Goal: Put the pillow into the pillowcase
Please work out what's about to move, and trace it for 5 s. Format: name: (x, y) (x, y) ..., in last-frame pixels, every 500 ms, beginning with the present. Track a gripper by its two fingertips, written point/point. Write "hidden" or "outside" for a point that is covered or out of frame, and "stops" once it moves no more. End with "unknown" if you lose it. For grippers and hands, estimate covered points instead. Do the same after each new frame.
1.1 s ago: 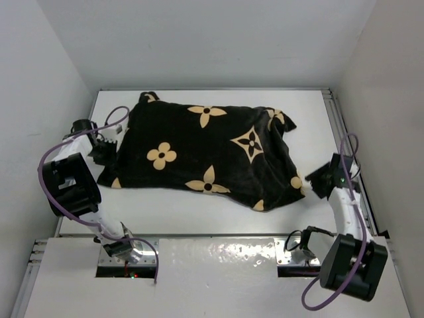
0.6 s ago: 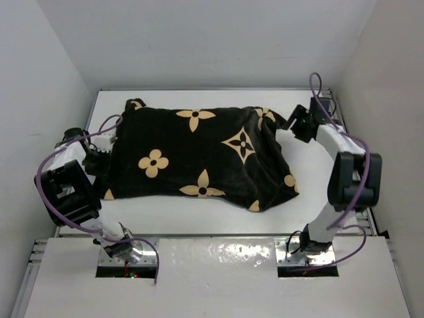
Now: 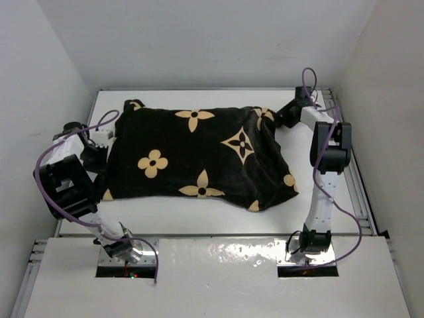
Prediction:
robot's left gripper: (105, 175)/(105, 175) (103, 174)/(103, 174) (105, 175)/(105, 175) (106, 173)/(106, 173) (107, 175)/(107, 175) (105, 176)/(105, 176) (106, 177)/(106, 177) (89, 157)/(93, 157) (129, 142)/(133, 142) (131, 139)/(135, 139) (119, 130)/(125, 129)
robot's right gripper: (280, 117)/(284, 122) (284, 100)/(284, 100) (287, 98)/(296, 113) (290, 147)/(291, 148) (271, 177)/(285, 183) (290, 190)/(290, 190) (303, 208)/(303, 209) (301, 181)/(304, 184) (257, 141)/(257, 141) (277, 117)/(277, 117) (290, 121)/(299, 132)

